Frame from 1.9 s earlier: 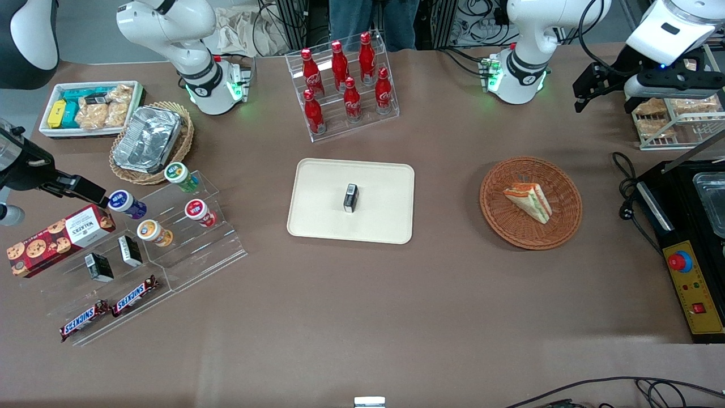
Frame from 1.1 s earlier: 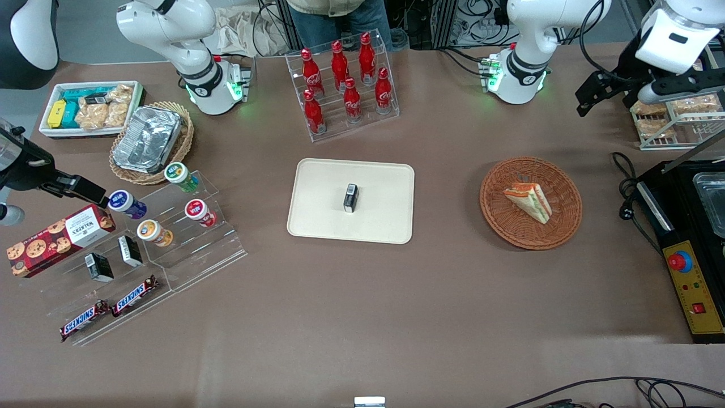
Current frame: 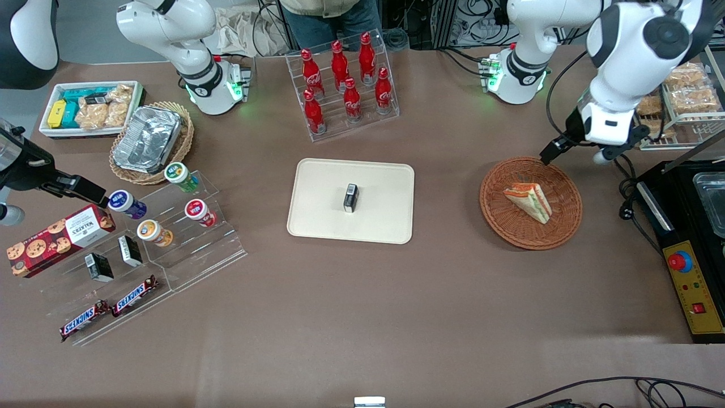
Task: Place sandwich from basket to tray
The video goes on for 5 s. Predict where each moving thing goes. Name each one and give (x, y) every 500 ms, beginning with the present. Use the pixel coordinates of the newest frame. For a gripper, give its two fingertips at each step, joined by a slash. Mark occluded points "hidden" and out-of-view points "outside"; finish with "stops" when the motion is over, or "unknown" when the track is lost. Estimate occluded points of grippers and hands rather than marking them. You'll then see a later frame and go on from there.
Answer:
wrapped triangular sandwich: (530, 201) (530, 201) (530, 201) (530, 201) (530, 201) (530, 201) (530, 201) (530, 201) (541, 196) (562, 187) (574, 175)
gripper: (546, 163)/(572, 145) (537, 171)/(560, 153) (535, 182)/(556, 163) (531, 191)/(550, 170) (530, 197)/(547, 176) (528, 202)/(544, 181) (526, 204)/(542, 183) (528, 202)/(537, 190) (531, 200)/(534, 196) (554, 183)/(559, 180) (581, 166)/(587, 164)

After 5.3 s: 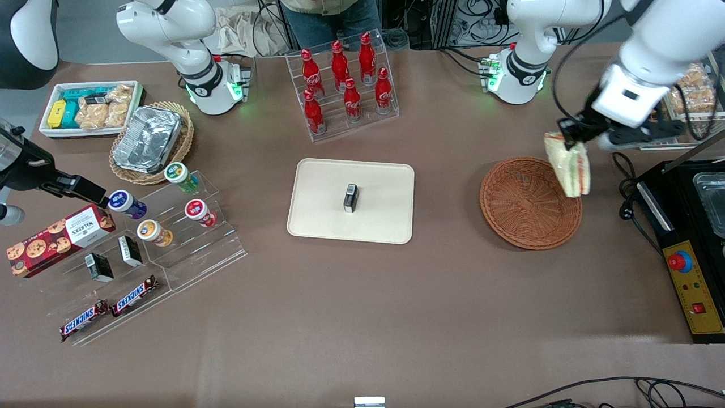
wrapped triangular sandwich: (569, 164) (518, 156) (476, 156) (442, 162) (420, 177) (398, 192) (392, 196) stops
gripper: (566, 148)/(573, 147) (513, 138)/(519, 137) (476, 133)/(482, 133) (432, 145)/(438, 146) (407, 165)/(413, 165) (392, 177)/(397, 177) (388, 183)/(393, 184) (389, 189)/(394, 190) (382, 189)/(406, 192) (376, 189)/(406, 192) (394, 189)/(428, 189)

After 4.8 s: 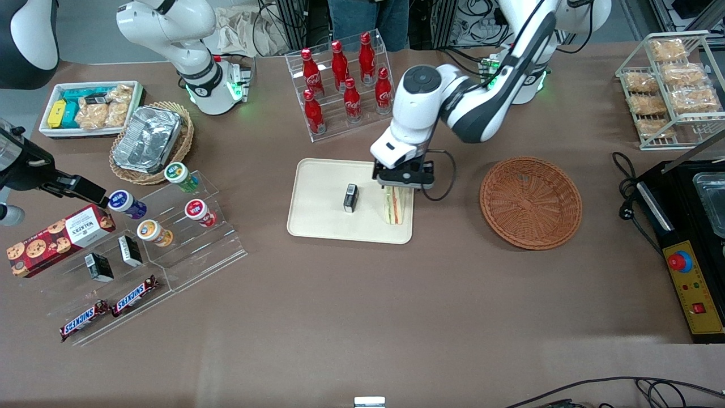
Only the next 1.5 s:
gripper: (382, 188)/(414, 190) (408, 191)/(443, 189) (453, 175)/(491, 173) (538, 141)/(579, 142)

